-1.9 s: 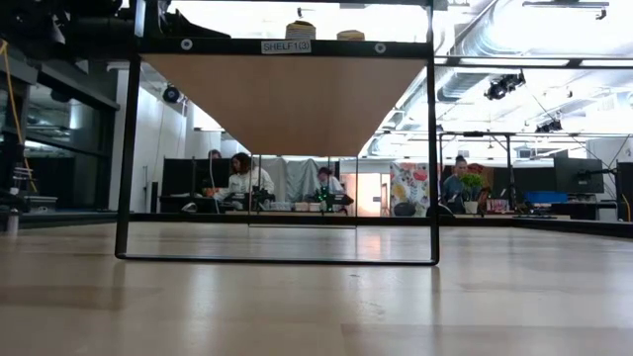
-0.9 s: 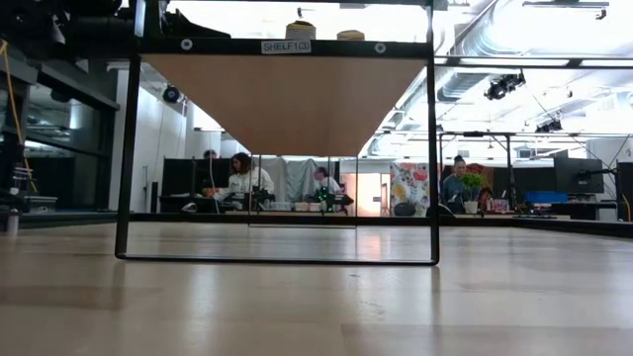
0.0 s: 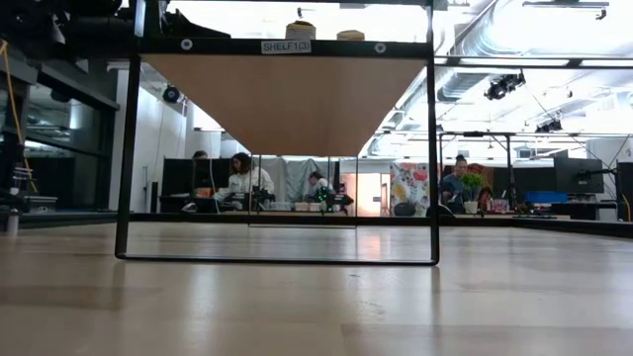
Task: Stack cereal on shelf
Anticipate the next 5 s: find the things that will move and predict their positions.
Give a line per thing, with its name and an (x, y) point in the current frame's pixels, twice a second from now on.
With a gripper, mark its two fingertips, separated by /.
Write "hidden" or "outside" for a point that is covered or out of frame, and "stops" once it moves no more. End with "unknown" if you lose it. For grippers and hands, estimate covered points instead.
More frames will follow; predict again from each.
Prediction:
red cereal box: hidden hidden hidden hidden hidden hidden hidden (376, 14) (382, 18) (368, 18) (363, 18)
robot's right gripper: outside outside outside outside outside outside outside outside/(389, 3) (379, 12)/(387, 30) (362, 8)/(369, 27) (359, 3)/(367, 26)

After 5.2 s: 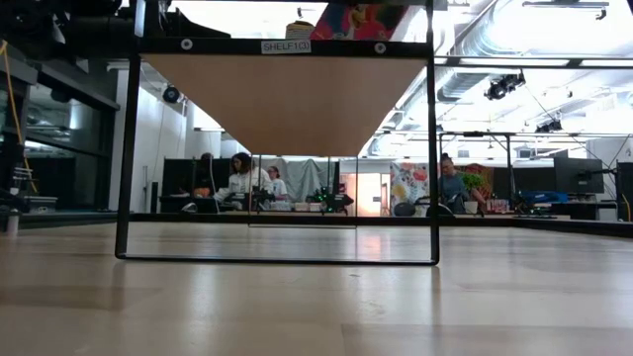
red cereal box: (362, 18) (311, 18) (311, 18) (311, 18) (311, 18) (311, 18) (311, 18) (318, 18) (330, 18) (340, 18) (346, 18)
robot's left gripper: (229, 22)/(229, 22) (229, 22)/(229, 22) (229, 21)/(229, 21) (228, 24)/(228, 24) (229, 2)/(229, 2) outside (278, 11)/(278, 11) (285, 48)/(285, 48) (303, 54)/(303, 54) (322, 49)/(322, 49) (323, 48)/(323, 48)
robot's right gripper: (354, 5)/(363, 32) (341, 1)/(349, 31) (415, 18)/(408, 40) (474, 38)/(473, 39) (479, 81)/(479, 81) (470, 84)/(470, 84) (470, 84)/(470, 84) (468, 90)/(468, 90) stops

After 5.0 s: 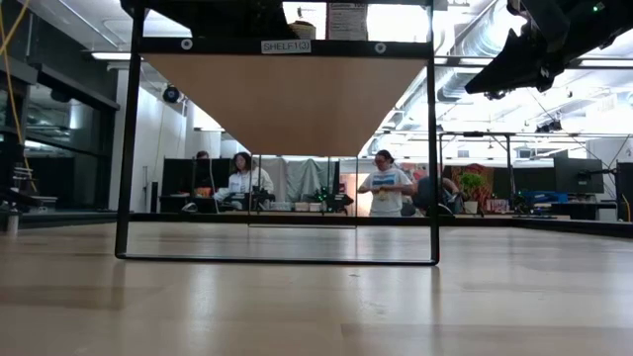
robot's left gripper: (323, 48)/(323, 48) (309, 52)/(309, 52) (312, 31)/(312, 31) (320, 19)/(320, 19) (325, 14)/(325, 14) (330, 2)/(330, 2) (334, 33)/(334, 33) (327, 53)/(327, 53) (326, 65)/(326, 65) (325, 55)/(325, 55) (327, 53)/(327, 53)

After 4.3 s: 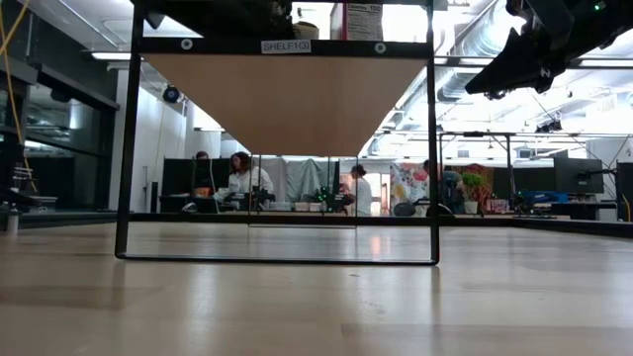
robot's left gripper: (326, 60)/(326, 60) (328, 47)/(328, 47) (331, 52)/(331, 52) (333, 46)/(333, 46) outside outside outside outside (222, 26)/(223, 20) (213, 72)/(218, 56) (193, 29)/outside

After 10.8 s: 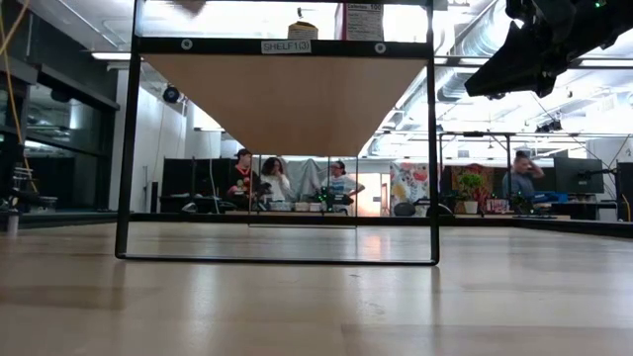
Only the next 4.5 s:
red cereal box: (188, 3) (265, 1) (264, 8) (263, 15) (266, 17) (270, 18) (272, 18) (273, 18) (273, 18) (280, 18)

